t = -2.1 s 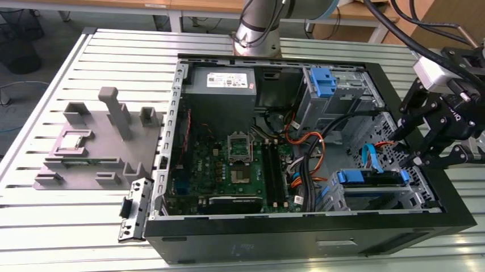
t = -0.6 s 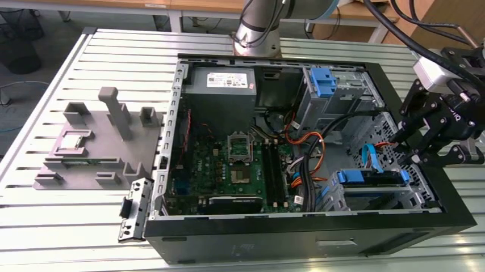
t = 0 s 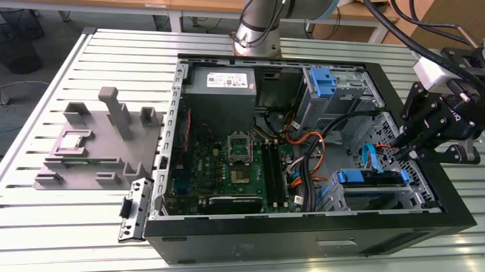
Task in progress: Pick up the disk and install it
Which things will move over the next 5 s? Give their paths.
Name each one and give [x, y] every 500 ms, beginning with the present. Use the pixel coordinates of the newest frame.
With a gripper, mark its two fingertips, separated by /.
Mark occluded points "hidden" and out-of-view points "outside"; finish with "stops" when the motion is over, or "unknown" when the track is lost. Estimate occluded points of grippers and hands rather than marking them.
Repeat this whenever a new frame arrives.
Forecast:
gripper: [395, 144]/[401, 159] [395, 146]/[400, 158] [396, 148]/[399, 155] [396, 149]/[398, 154] [396, 150]/[398, 154] [392, 150]/[394, 154] stops

